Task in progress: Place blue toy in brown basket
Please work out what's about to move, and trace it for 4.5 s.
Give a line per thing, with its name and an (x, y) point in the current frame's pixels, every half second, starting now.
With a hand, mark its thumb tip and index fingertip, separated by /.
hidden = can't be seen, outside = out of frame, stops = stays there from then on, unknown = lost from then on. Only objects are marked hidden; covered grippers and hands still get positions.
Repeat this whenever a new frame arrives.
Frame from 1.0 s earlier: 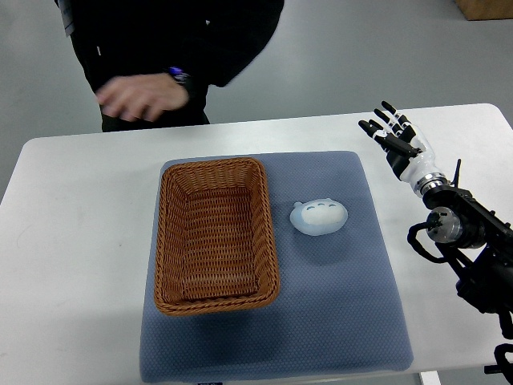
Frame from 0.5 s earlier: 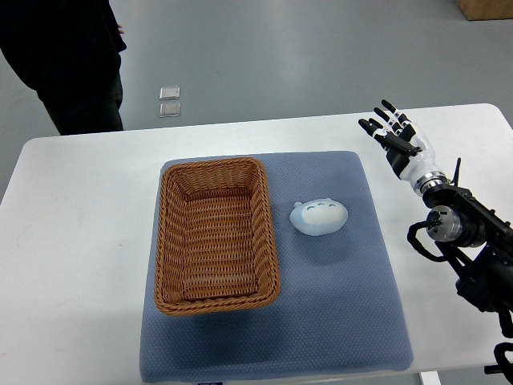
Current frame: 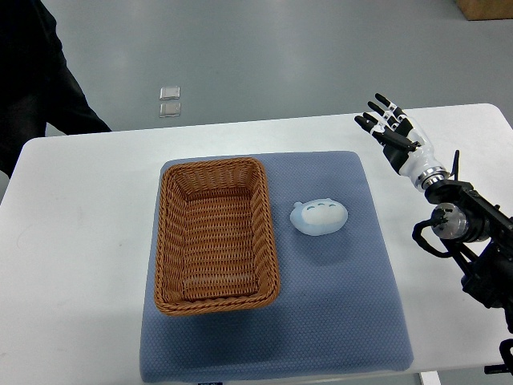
light blue plush toy: (319, 217) (319, 217) (319, 217) (319, 217) (308, 205) (281, 174) (254, 159) (223, 210) (216, 229) (225, 226)
right five-fingered robot hand: (374, 132)/(356, 119) (326, 154)/(339, 130) (323, 201)/(311, 156) (323, 232)/(295, 188) (311, 222)/(286, 188) (284, 188)/(264, 156) (258, 165)/(242, 132) (244, 182)/(215, 139) (278, 134)/(275, 108) (350, 99)/(335, 90)

